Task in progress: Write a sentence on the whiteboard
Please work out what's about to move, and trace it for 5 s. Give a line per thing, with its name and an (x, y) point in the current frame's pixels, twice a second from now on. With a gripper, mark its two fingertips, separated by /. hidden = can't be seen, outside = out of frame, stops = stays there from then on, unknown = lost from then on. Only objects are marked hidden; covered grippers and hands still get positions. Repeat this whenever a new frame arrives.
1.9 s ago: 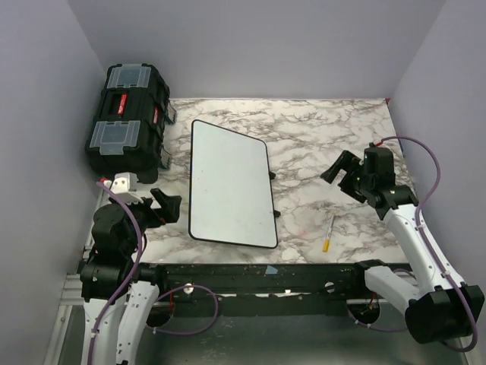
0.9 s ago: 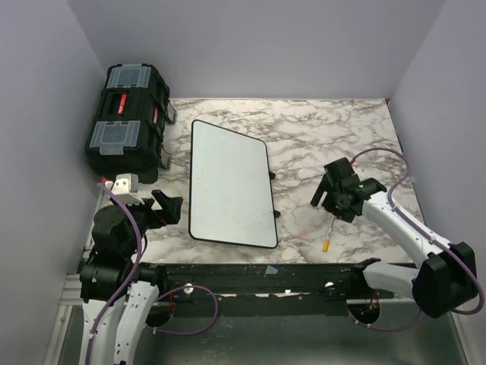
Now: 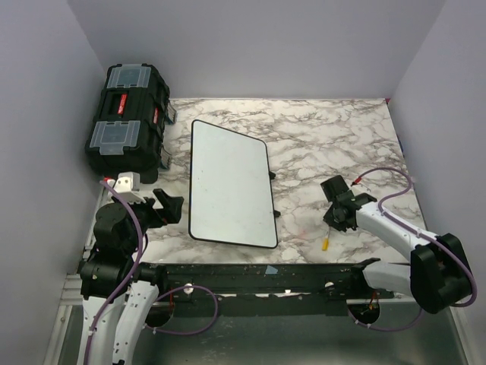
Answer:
white marker: (329, 230) (325, 227) (322, 218) (316, 179) (311, 158) (314, 142) (314, 134) (315, 131) (315, 129) (317, 126) (310, 123)
yellow marker cap: (325, 244) (317, 240) (312, 230) (305, 193) (298, 171) (298, 157) (298, 148) (299, 145) (300, 141) (301, 139) (292, 135)
robot's left gripper: (155, 199)/(182, 197) (156, 199)/(183, 196) (162, 196)/(188, 194) (189, 180)/(210, 182) (234, 163)/(251, 168) (262, 148)/(275, 151) (278, 142)/(287, 144) (294, 139)/(301, 139) (297, 138)/(301, 138) (301, 138)/(302, 138) (292, 136)/(293, 136)
robot's right gripper: (330, 222)/(332, 224) (327, 221)/(329, 222) (325, 218)/(325, 218) (319, 170)/(319, 170) (315, 153)/(315, 153) (318, 137)/(318, 137) (318, 129)/(318, 130) (317, 126)/(317, 126) (318, 124)/(318, 124) (319, 123)/(319, 124) (318, 118)/(322, 134)

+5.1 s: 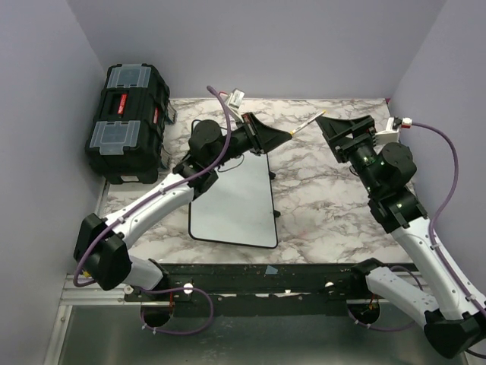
white marker: (308, 122) (275, 125) (266, 139) (266, 145) (272, 147) (276, 149) stops
yellow marker cap: (290, 134) (257, 134) (245, 146) (245, 150) (251, 149) (256, 149) stops
robot's left gripper: (288, 133)/(290, 133) (257, 132)/(258, 133) (238, 140)/(239, 141) (245, 159)/(246, 161) (254, 154)/(254, 155) (257, 148)/(258, 150) stops
robot's right gripper: (319, 117)/(325, 132) (290, 130)/(303, 130) (280, 141)/(290, 133) (278, 158)/(275, 147) (275, 155)/(272, 150) (273, 155)/(271, 151) (273, 156)/(271, 153) (273, 156)/(270, 153) (273, 156)/(271, 153) (272, 155)/(271, 153) (271, 152)/(271, 152)

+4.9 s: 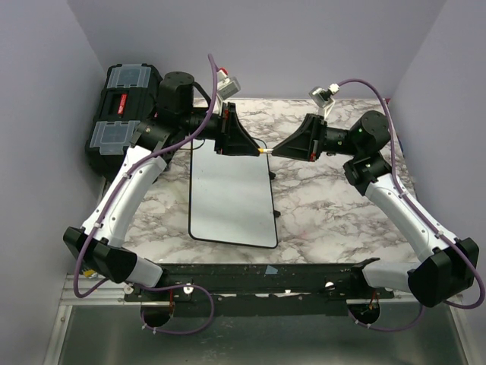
white marker: (277, 151) (278, 154) (276, 156) (290, 143) (309, 132) (335, 124) (345, 123) (346, 123) (350, 124) (344, 125) (339, 126)
yellow marker cap: (257, 151) (257, 152) (255, 152) (248, 148) (244, 146) hidden hidden (310, 206) (305, 211) stops
robot's left gripper: (261, 149)/(261, 151) (262, 149)/(262, 151) (256, 149)/(256, 150) (236, 144)/(236, 145) (268, 154)/(269, 155) (300, 182)/(301, 183) (308, 185)/(309, 186) (314, 190)/(319, 192) (308, 184)/(319, 191) (248, 144)/(266, 148) (178, 143)/(198, 139)
robot's right gripper: (271, 152)/(271, 152) (273, 154)/(273, 153) (271, 155)/(271, 155) (283, 152)/(283, 151) (316, 120)/(317, 120) (346, 113)/(347, 114) (343, 118)/(345, 118) (345, 119)/(346, 120) (348, 119)/(349, 120) (342, 119)/(344, 120) (336, 121)/(337, 121)

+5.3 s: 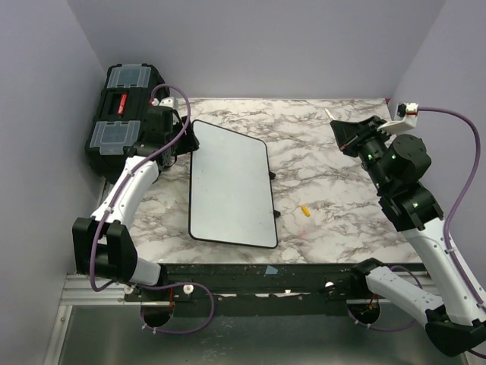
black-framed whiteboard: (231, 186) (231, 186) (234, 184) (245, 179) (255, 173) (261, 172) (267, 171) (270, 171) (269, 172) stops
robot's left gripper: (182, 145)/(197, 142) (194, 146)/(202, 145) (212, 136)/(218, 135) (245, 124)/(247, 124) (265, 115)/(266, 116) (283, 120)/(284, 120) (291, 121)/(292, 121) (294, 118)/(296, 118) (292, 117)/(300, 118) stops

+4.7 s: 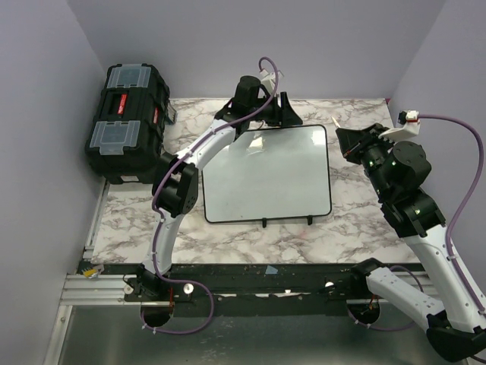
white marker: (342, 133) (342, 133) (342, 134) (341, 134) (339, 135) (339, 135) (339, 135) (333, 143) (329, 148) stops
black-framed whiteboard: (267, 174) (267, 174) (267, 174) (267, 174) (266, 176) (269, 179) (277, 180) (282, 181) stops
robot's left gripper: (293, 120)/(301, 121) (285, 112)/(298, 115) (232, 107)/(249, 110) (237, 128)/(249, 132) (239, 130)/(245, 133) (243, 143)/(246, 143) (256, 146)/(257, 146) (258, 147)/(260, 147) (254, 151)/(262, 154) (250, 144)/(264, 150) (226, 126)/(244, 137)
robot's right gripper: (340, 129)/(342, 129) (340, 129)/(342, 129) (339, 129)/(341, 130) (338, 130)/(339, 130) (337, 130)/(338, 131) (336, 130)/(337, 131) (336, 131)/(337, 131) (329, 136)/(330, 137) (325, 144)/(326, 144) stops

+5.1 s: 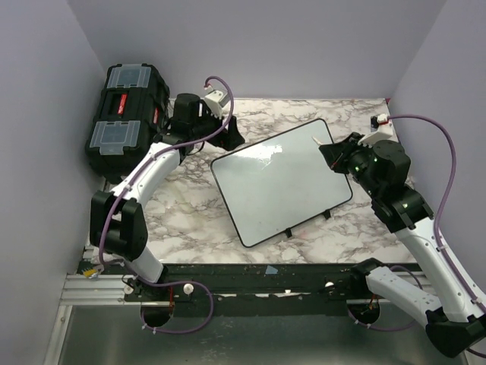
white marker: (327, 150) (325, 155) (323, 157) (311, 164) (282, 174) (275, 177) (267, 183) (258, 187) (256, 183) stops
robot's left gripper: (227, 130)/(243, 139) (228, 148)/(238, 153) (237, 159)/(240, 161) (239, 161)/(241, 162) (241, 163)/(243, 164) (240, 161)/(242, 162) (242, 161)/(243, 162) (246, 161)/(247, 161) stops
robot's right gripper: (323, 146)/(324, 146) (320, 150)/(322, 151) (317, 154)/(318, 154) (304, 161)/(305, 161) (272, 172)/(273, 172) (270, 173)/(271, 173) (261, 182)/(263, 181) (250, 184)/(252, 183) (250, 178)/(251, 178) (249, 178)/(251, 177) (247, 181)/(248, 181)

